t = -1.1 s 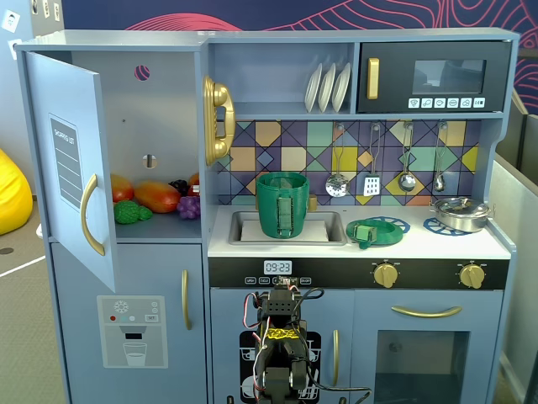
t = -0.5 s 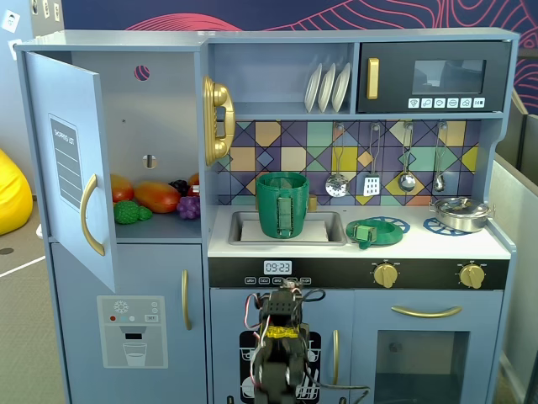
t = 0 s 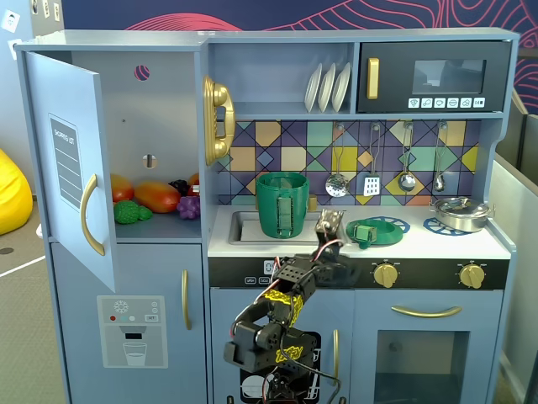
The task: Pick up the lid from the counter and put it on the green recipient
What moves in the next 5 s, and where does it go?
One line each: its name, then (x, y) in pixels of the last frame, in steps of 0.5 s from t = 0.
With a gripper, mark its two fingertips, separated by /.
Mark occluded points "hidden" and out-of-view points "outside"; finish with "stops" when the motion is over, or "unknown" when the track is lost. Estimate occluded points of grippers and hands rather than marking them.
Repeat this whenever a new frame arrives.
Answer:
green round lid: (375, 232) (375, 232) (375, 232) (375, 232) (375, 232) (374, 224) (361, 182) (311, 155) (290, 162) (283, 172) (282, 177)
black robot gripper: (338, 257)/(351, 259) (348, 237)/(373, 239) (356, 232)/(378, 239) (359, 228)/(376, 231) (362, 226)/(374, 228) (360, 217)/(371, 219) (347, 180)/(359, 182) (303, 157)/(314, 158) (286, 162)/(297, 162) (279, 169)/(290, 169) (278, 174)/(290, 174)

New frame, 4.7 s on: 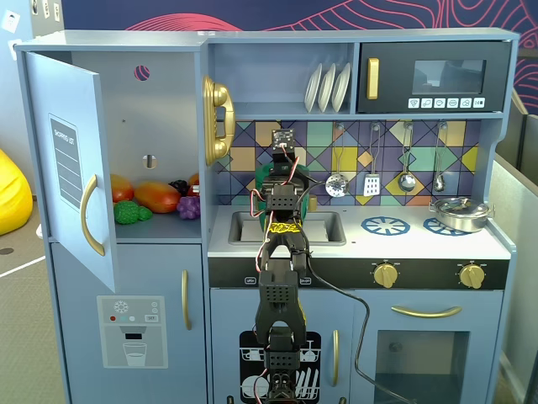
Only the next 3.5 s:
black robot gripper: (279, 172)/(290, 172) (278, 175)/(290, 175) (276, 173)/(294, 174) (274, 169)/(300, 170) (278, 224)/(297, 224) (281, 278)/(291, 279) (281, 291)/(288, 291) (281, 291)/(288, 291)

